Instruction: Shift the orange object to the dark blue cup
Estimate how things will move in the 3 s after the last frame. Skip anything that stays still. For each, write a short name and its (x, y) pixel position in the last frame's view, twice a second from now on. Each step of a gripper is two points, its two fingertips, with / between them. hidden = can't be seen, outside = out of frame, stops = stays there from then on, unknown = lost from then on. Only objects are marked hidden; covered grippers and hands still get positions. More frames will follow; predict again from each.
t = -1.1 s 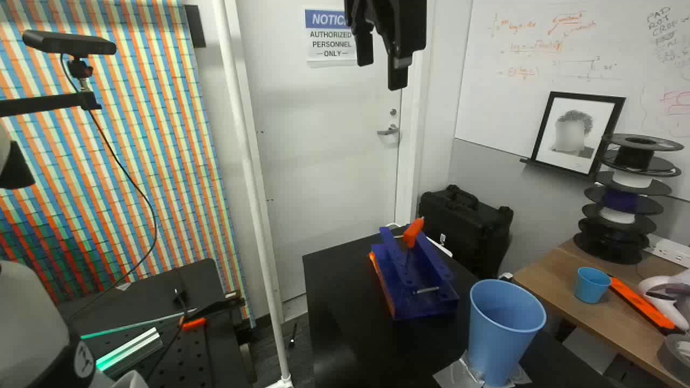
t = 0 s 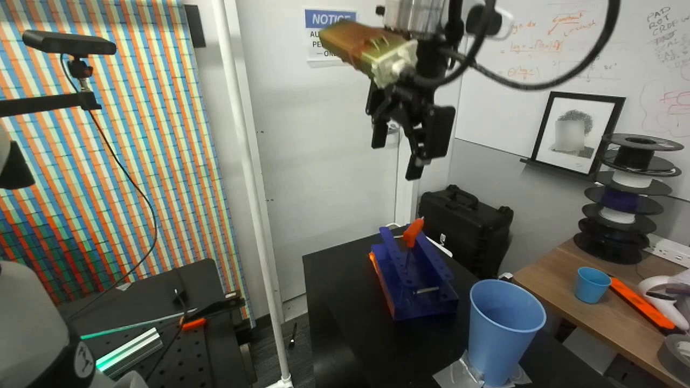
orange-handled hex key: (411, 241) (411, 241) (411, 241) (410, 240) (412, 223) (435, 181) (470, 160)
gripper: (412, 178)/(379, 150) (418, 236)/(381, 209) (429, 253)/(394, 236) (414, 247)/(404, 243) (416, 229)/(406, 225) (429, 169)/(417, 167) (490, 167)/(474, 164)

